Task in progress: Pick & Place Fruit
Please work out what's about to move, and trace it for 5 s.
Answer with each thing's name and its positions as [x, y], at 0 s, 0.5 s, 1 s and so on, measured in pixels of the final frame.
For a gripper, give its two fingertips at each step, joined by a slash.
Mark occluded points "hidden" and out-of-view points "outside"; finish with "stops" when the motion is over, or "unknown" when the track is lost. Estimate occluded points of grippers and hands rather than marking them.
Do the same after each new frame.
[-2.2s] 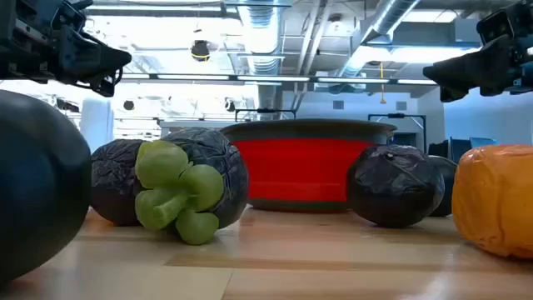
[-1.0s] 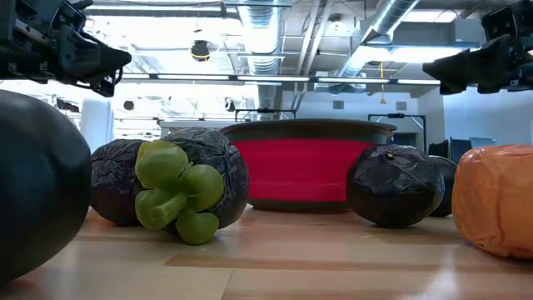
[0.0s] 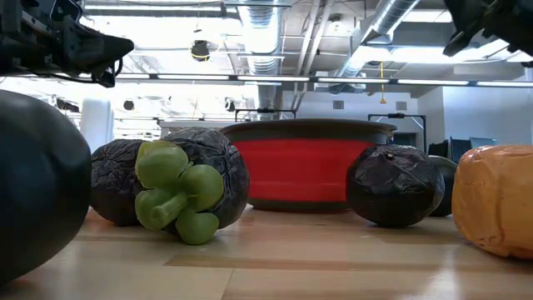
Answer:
red bowl with gray rim: [306, 165] [306, 165] [306, 165] [305, 166] [294, 144] [252, 56] [235, 65] [238, 77] [242, 90] [245, 100] [245, 100]
robot's left gripper: [133, 47]/[133, 47] [134, 47]/[134, 47] [139, 62]/[139, 62] [142, 73]/[142, 72] [143, 71]/[143, 71] [143, 69]/[143, 69] stops
robot's right gripper: outside [351, 31]/[350, 41] [332, 124]/[340, 131] [325, 164]/[330, 165] [303, 115]/[304, 116] [285, 63]/[286, 64] [263, 76]/[264, 78] [271, 99]/[272, 101] [272, 100]/[275, 103] [279, 89]/[288, 96] [290, 50]/[295, 58]

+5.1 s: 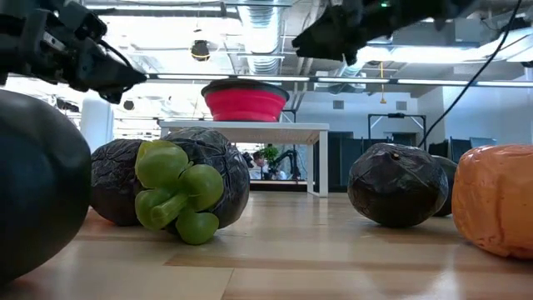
dark avocado: [433, 186] [433, 186] [433, 186] [433, 186] [433, 186] [433, 186] [433, 186] [433, 186] [433, 186] [433, 186] [368, 123]
robot's left gripper: [144, 83]/[142, 82] [101, 177]/[78, 171] [87, 196]/[71, 191] [76, 198]/[65, 196] [216, 68]/[213, 60] [261, 73]/[266, 73] [251, 108]/[256, 109] [248, 104]/[256, 105] [229, 29]/[232, 22] [200, 60]/[199, 47] [183, 87]/[179, 72]
robot's right gripper: [292, 45]/[296, 54] [283, 68]/[287, 74] [283, 72]/[287, 77] [283, 73]/[288, 79] [283, 73]/[287, 79] [283, 46]/[286, 54] [283, 47]/[286, 55] [282, 49]/[286, 57] [317, 56]/[318, 67] [438, 151]/[406, 160] [465, 224]/[442, 215]

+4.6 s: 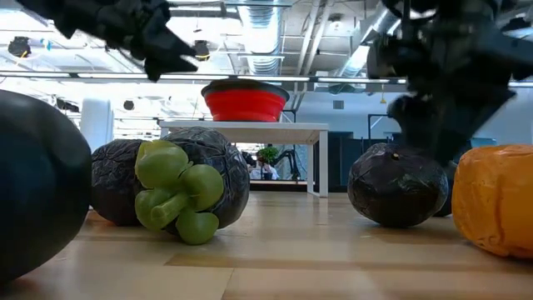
dark avocado: [433, 186] [352, 107] [276, 41] [252, 64] [259, 80] [261, 80] hidden hidden hidden hidden hidden
robot's left gripper: [194, 70]/[192, 56] [182, 88]/[177, 73] [184, 81]/[179, 66] [196, 65]/[193, 55] [197, 67]/[197, 58] [197, 67]/[197, 59] [197, 67]/[197, 59] [196, 69]/[196, 60] [181, 77]/[176, 67] [108, 90]/[76, 73] [77, 177]/[26, 163]
robot's right gripper: [441, 171]/[411, 174] [460, 218]/[441, 212] [244, 17]/[255, 34] [239, 76]/[249, 83] [252, 113]/[261, 117] [252, 113]/[262, 118] [248, 106]/[259, 111] [247, 43]/[257, 48] [267, 32]/[281, 32] [267, 64]/[290, 74] [255, 72]/[277, 79]

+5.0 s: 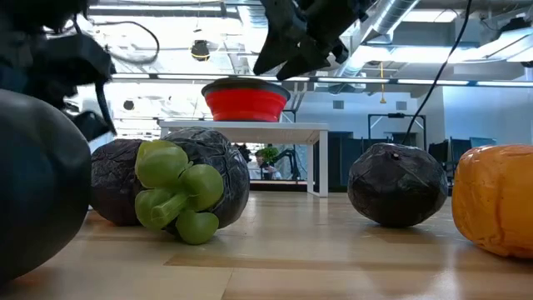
round red fruit: hidden hidden [82, 137] [119, 111] [156, 84] [184, 62] [200, 48] [215, 33] hidden hidden hidden
robot's left gripper: [77, 177]/[26, 163] [95, 194]/[58, 186] [100, 157]/[79, 145] [164, 76]/[153, 58] [188, 79]/[182, 57] [192, 74]/[185, 52] [194, 62]/[186, 39] [198, 27]/outside [201, 36]/[193, 16] [204, 45]/[197, 24] [204, 44]/[197, 24]
robot's right gripper: [255, 72]/[277, 79] [255, 68]/[276, 76] [252, 70]/[271, 78] [208, 17]/[214, 28] [183, 40]/[183, 34] [180, 61]/[177, 45] [179, 56]/[177, 46] [208, 32]/[208, 32] [234, 68]/[239, 71] [227, 98]/[233, 100] [224, 93]/[234, 97]

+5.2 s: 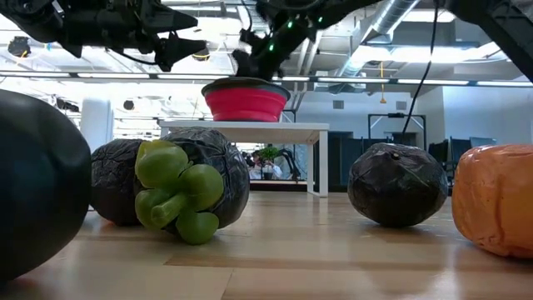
robot's left gripper: [204, 44]/[196, 24] [184, 45]/[170, 23] [141, 127]/[109, 115] [143, 194]/[117, 194] [142, 178]/[130, 176] [209, 34]/[208, 25] [240, 76]/[244, 75] [242, 102]/[248, 101] [243, 105]/[251, 104] [247, 53]/[253, 48] [216, 55]/[218, 48]
robot's right gripper: [229, 87]/[241, 88] [250, 46]/[259, 48] [263, 62]/[273, 65] [272, 66]/[279, 67] [280, 80]/[287, 80] [289, 109]/[296, 108] [290, 111]/[297, 110] [290, 111]/[297, 111] [289, 111]/[297, 110] [295, 115]/[300, 114] [372, 67]/[337, 94]

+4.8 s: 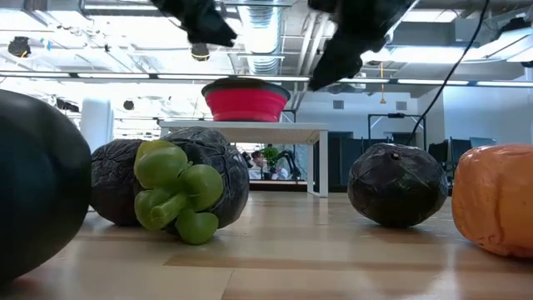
wrinkled dark purple fruit: [398, 185] [398, 185] [368, 173] [326, 135] hidden hidden hidden hidden hidden hidden hidden
robot's left gripper: [229, 46]/[231, 39] [202, 69]/[203, 60] [200, 69]/[201, 61] [200, 68]/[202, 59] [198, 77]/[199, 70] stops
robot's right gripper: [318, 77]/[313, 88] [447, 132]/[356, 140] [416, 207]/[352, 189] [309, 94]/[297, 102] [239, 49]/[247, 58] [234, 81]/[242, 92] [239, 87]/[248, 98] [239, 85]/[248, 98] [242, 77]/[251, 92] [245, 7]/[245, 28] [213, 62]/[212, 88]

